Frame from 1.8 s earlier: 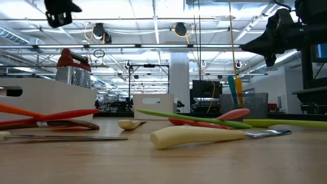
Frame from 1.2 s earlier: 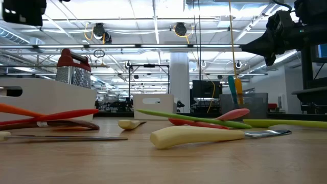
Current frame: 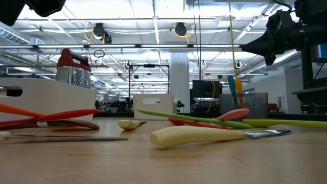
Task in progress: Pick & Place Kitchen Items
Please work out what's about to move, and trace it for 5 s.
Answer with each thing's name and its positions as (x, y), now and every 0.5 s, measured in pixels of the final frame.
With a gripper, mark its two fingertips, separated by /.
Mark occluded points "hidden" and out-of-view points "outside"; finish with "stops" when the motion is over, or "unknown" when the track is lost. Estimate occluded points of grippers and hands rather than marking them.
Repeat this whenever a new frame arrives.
orange silicone spatula: (35, 116) (35, 116) (35, 116) (35, 116) (35, 116) (38, 116) (36, 115) (35, 113) (77, 75) (119, 37) (152, 12)
robot's left gripper: outside/(4, 24) outside outside/(2, 77) outside/(0, 96) outside outside outside outside outside (95, 31)/(95, 31) (166, 6)/(167, 5)
robot's right gripper: (243, 54)/(243, 54) (243, 54)/(243, 54) (243, 54)/(243, 54) (243, 54)/(243, 54) (243, 53)/(243, 53) (243, 53)/(243, 54) (243, 53)/(243, 54) (243, 53)/(243, 54) (243, 53)/(243, 54) (243, 53)/(243, 53) (247, 45)/(247, 45)

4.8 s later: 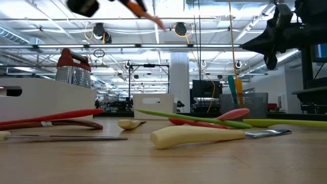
orange silicone spatula: (145, 14) (162, 9) (180, 4) (193, 1) (196, 2) (198, 4) (198, 5) (198, 6) (197, 13) (198, 31) (202, 44)
robot's left gripper: (146, 13)/(146, 12) (185, 2)/(185, 1) (191, 2)/(192, 2) (196, 4)/(196, 3) (199, 1)/(199, 1) (201, 4)/(201, 3) (200, 5)/(200, 5) (198, 9)/(202, 2) (187, 28)/(198, 10) (156, 55)/(168, 46) (155, 57)/(163, 51)
robot's right gripper: (243, 52)/(243, 52) (250, 20)/(250, 21) (239, 16)/(237, 20) outside/(211, 14) outside/(192, 20) outside/(188, 17) (191, 8)/(190, 11) (190, 9)/(190, 10) (189, 19)/(188, 21) (190, 36)/(190, 38) (195, 48)/(195, 49)

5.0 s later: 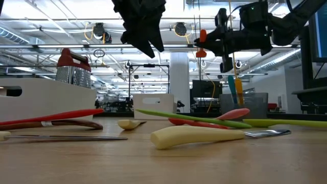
orange silicone spatula: (202, 44) (229, 60) (238, 71) (240, 75) (243, 79) (242, 82) (241, 84) (240, 88) (241, 94) (244, 100) (244, 100)
robot's left gripper: (155, 57)/(163, 51) (152, 53)/(157, 48) (152, 56)/(156, 52) (152, 56)/(156, 51) (152, 56)/(157, 51) (152, 56)/(157, 51) (153, 56)/(157, 49) (153, 56)/(157, 49) (153, 56)/(157, 49) (155, 52)/(158, 43) (151, 45)/(156, 31)
robot's right gripper: (195, 48)/(195, 49) (221, 61)/(221, 62) (229, 71)/(229, 72) (233, 76)/(233, 78) (235, 78)/(235, 80) (234, 77)/(236, 81) (234, 78)/(236, 82) (233, 73)/(235, 81) (230, 52)/(230, 59) (234, 35)/(232, 43) (248, 11)/(242, 23)

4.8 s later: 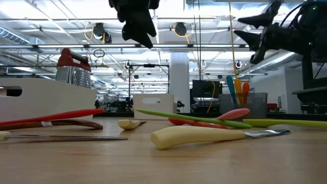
red silicone spatula: (39, 119) (39, 119) (39, 119) (39, 119) (39, 119) (39, 119) (39, 119) (39, 119) (39, 119) (41, 119) (45, 116)
robot's left gripper: (153, 47)/(156, 36) (148, 41)/(156, 24) (145, 38)/(160, 19) (133, 25)/outside (103, 50)/(102, 36) (102, 78)/(90, 77) (101, 102)/(89, 108) (98, 109)/(84, 118) (89, 121)/(73, 132) (93, 121)/(83, 129) (95, 123)/(94, 124)
robot's right gripper: (239, 25)/(235, 35) (257, 1)/(248, 13) (255, 5)/(247, 17) (254, 6)/(247, 18) (254, 6)/(247, 18) (254, 7)/(247, 19) (254, 8)/(247, 20) stops

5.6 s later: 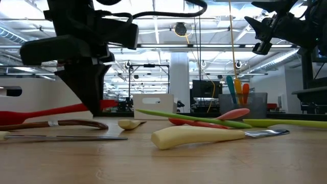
red silicone spatula: (50, 111) (71, 95) (88, 68) (129, 27) (189, 2) (203, 1) (197, 4) (199, 7) (201, 7) (206, 7) (211, 6)
robot's left gripper: (100, 112)/(98, 113) (122, 94)/(122, 95) (148, 59)/(148, 58) (176, 26)/(177, 25) (204, 4)/(205, 2) (209, 6)/(209, 5) (201, 16)/(202, 15) (205, 24)/(206, 23) (207, 30)/(207, 29) (211, 28)/(211, 28) (213, 28)/(213, 28)
robot's right gripper: (252, 10)/(246, 22) (252, 10)/(246, 22) (252, 10)/(246, 22) (253, 10)/(245, 22) (255, 4)/(246, 17) outside/(236, 13) outside/(228, 2) outside/(220, 4) (207, 26)/(204, 23) (202, 27)/(201, 22) (202, 22)/(203, 18)

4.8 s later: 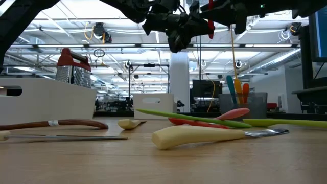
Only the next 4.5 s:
red silicone spatula: (211, 6) (211, 5) (212, 7) (213, 9) (214, 10) (222, 10) (229, 10) (230, 20) (230, 38) (229, 43)
robot's left gripper: (213, 28)/(213, 27) (214, 26)/(215, 25) (214, 31)/(216, 26) (208, 43)/(213, 26) (198, 55)/(205, 34) (191, 56)/(197, 36) (188, 24)/(193, 4) (189, 1)/outside outside outside
robot's right gripper: (200, 22)/(201, 17) (203, 21)/(203, 20) (204, 21)/(204, 20) (205, 27)/(205, 27) (206, 27)/(206, 27) (214, 23)/(214, 24) (225, 20)/(225, 21) (222, 31)/(222, 32) (222, 44)/(222, 45) (227, 58)/(227, 59)

